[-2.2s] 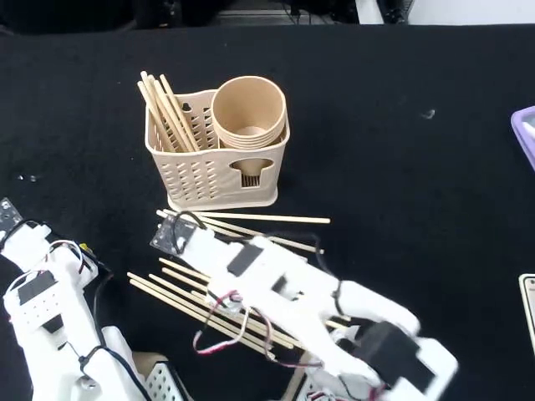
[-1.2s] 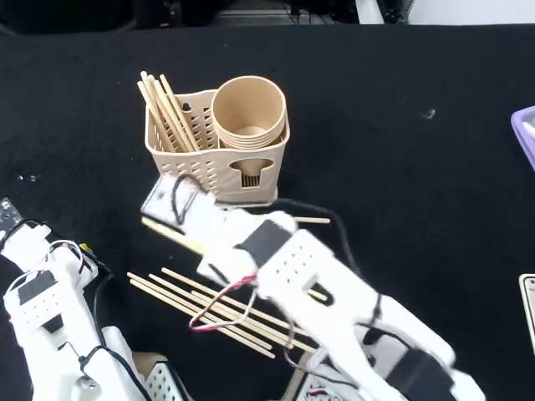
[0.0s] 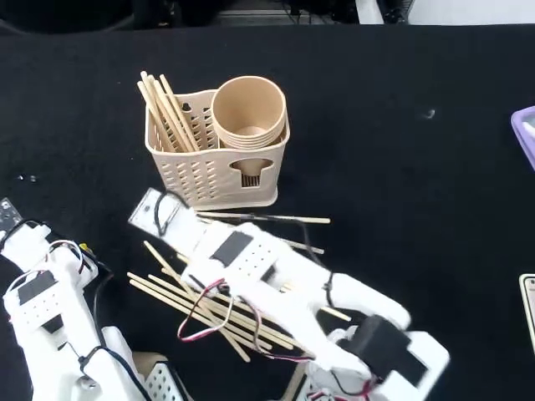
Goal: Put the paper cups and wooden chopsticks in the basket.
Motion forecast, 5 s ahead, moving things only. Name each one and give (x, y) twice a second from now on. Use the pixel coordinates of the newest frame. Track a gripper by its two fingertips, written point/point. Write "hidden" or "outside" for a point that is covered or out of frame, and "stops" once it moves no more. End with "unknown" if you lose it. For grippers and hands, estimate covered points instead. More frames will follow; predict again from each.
wooden chopstick: (236, 302) (237, 307) (243, 300) (237, 309) (248, 304) (257, 290) (237, 237) (197, 163) (157, 88) (164, 100) (171, 140)
wooden chopstick: (250, 292) (253, 303) (254, 300) (251, 307) (257, 301) (264, 288) (243, 236) (201, 164) (160, 91) (168, 102) (177, 132)
right gripper: (212, 280)/(224, 261) (212, 299)/(222, 280) (220, 292)/(226, 281) (211, 302)/(218, 287) (224, 299)/(229, 288) (231, 286)/(234, 276) (209, 229)/(214, 220) (172, 148)/(180, 139) (135, 66)/(146, 59) (157, 88)/(191, 77) (206, 178)/(308, 154)

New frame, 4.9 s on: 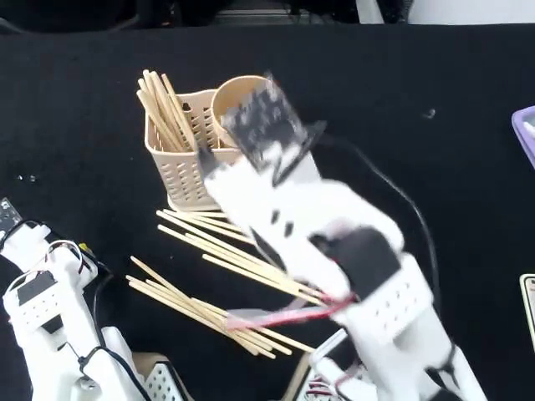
wooden chopstick: (202, 321) (202, 321) (202, 321) (204, 320) (206, 313) (209, 303) (211, 295) (211, 295) (211, 295) (218, 291) (230, 285)
wooden chopstick: (199, 313) (199, 313) (199, 313) (216, 292) (226, 281) (232, 274) (238, 268) (239, 267) (239, 267) (239, 270) (238, 273)
wooden chopstick: (218, 317) (218, 317) (218, 317) (230, 291) (237, 279) (242, 274) (246, 268) (247, 267) (247, 267) (246, 269) (245, 273)
wooden chopstick: (194, 305) (194, 305) (194, 305) (207, 279) (213, 267) (216, 261) (220, 254) (223, 250) stops
wooden chopstick: (266, 330) (266, 330) (266, 330) (279, 300) (283, 288) (284, 283) (285, 278) stops
wooden chopstick: (277, 287) (277, 287) (277, 287) (279, 283) (281, 280) (283, 277) stops
right gripper: (201, 147)/(322, 125) (223, 299)/(255, 269) (223, 328)/(237, 299) (239, 299)/(247, 280) (241, 292)/(249, 276) (239, 293)/(247, 276) (237, 293)/(245, 275) (237, 290)/(245, 275) (235, 297)/(244, 278) (238, 299)/(247, 280) (247, 294)/(253, 281)

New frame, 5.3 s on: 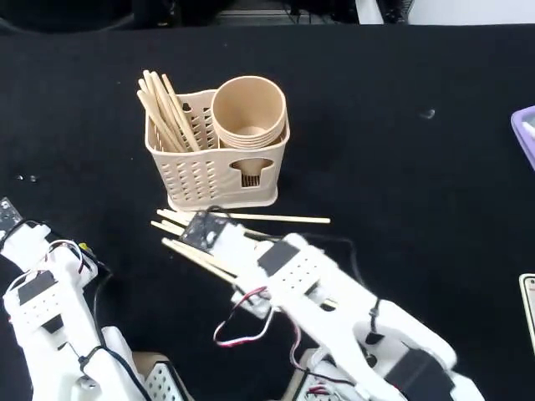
wooden chopstick: (237, 282) (241, 291) (242, 295) (242, 294) (243, 294) (244, 295) (244, 295) (244, 295) (243, 293) (240, 289) (237, 285)
right gripper: (252, 292)/(257, 282) (258, 296)/(267, 282) (259, 298)/(268, 283) (255, 300)/(264, 285) (253, 301)/(261, 286) (253, 300)/(261, 287) (254, 299)/(261, 287) (253, 300)/(261, 286) (251, 304)/(259, 288) (252, 298)/(259, 286) (253, 293)/(259, 284)

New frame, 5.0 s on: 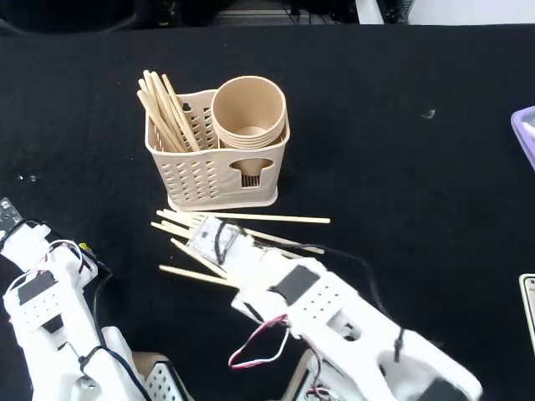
wooden chopstick: (237, 285) (231, 292) (226, 298) (230, 301) (233, 303) stops
wooden chopstick: (239, 283) (227, 287) (219, 290) (223, 291) (227, 292) (228, 290) stops
wooden chopstick: (246, 282) (239, 287) (234, 292) (235, 292) (236, 293) (240, 287) (237, 292) (237, 291) (237, 290) stops
right gripper: (253, 293)/(259, 284) (250, 302)/(257, 289) (247, 309)/(255, 293) (248, 308)/(256, 293) (250, 307)/(257, 293) (254, 299)/(263, 285) (249, 301)/(259, 284) (244, 299)/(255, 280) (235, 302)/(247, 281) (229, 303)/(240, 281) (232, 298)/(242, 278)

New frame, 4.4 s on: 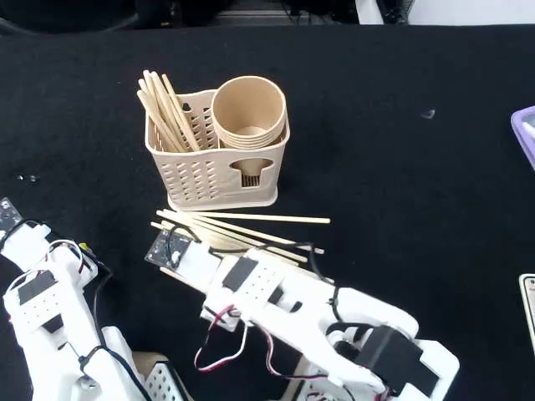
wooden chopstick: (228, 289) (229, 288) (231, 286) (231, 283) (227, 271) (208, 220) (180, 147) (159, 94) (165, 120) (170, 140) (170, 140)
wooden chopstick: (237, 289) (239, 287) (241, 285) (242, 283) (238, 270) (218, 220) (188, 150) (166, 98) (175, 118) (181, 134) (181, 134)
right gripper: (228, 304)/(240, 282) (231, 299)/(242, 279) (234, 293)/(244, 276) (230, 286)/(236, 273) (221, 271)/(226, 261) (199, 220)/(206, 209) (169, 147)/(180, 136) (161, 104)/(175, 92) (237, 181)/(258, 169) (294, 248)/(319, 235) (273, 277)/(293, 259)

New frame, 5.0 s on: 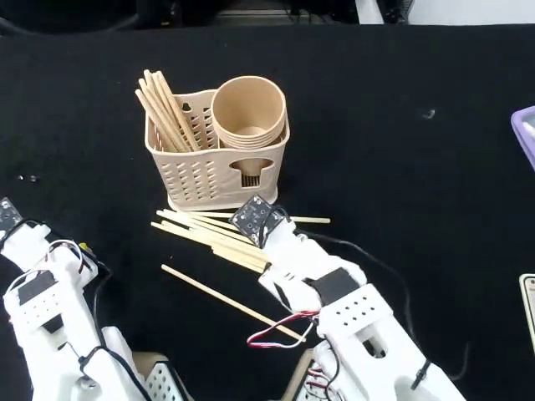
wooden chopstick: (223, 250) (223, 250) (229, 252) (236, 255) (235, 260) (229, 267) (224, 273) (223, 272) (221, 270) (202, 239) (170, 142)
wooden chopstick: (286, 280) (286, 280) (286, 281) (286, 282) (278, 285) (265, 289) (255, 292) (255, 291) (255, 285) (239, 255) (197, 170)
right gripper: (273, 277)/(293, 259) (277, 282)/(290, 267) (274, 281)/(285, 269) (272, 280)/(279, 270) (268, 285)/(274, 274) (264, 293)/(271, 278) (256, 298)/(263, 281) (235, 292)/(241, 273) (225, 281)/(229, 270) (207, 248)/(212, 240) (167, 155)/(178, 147)

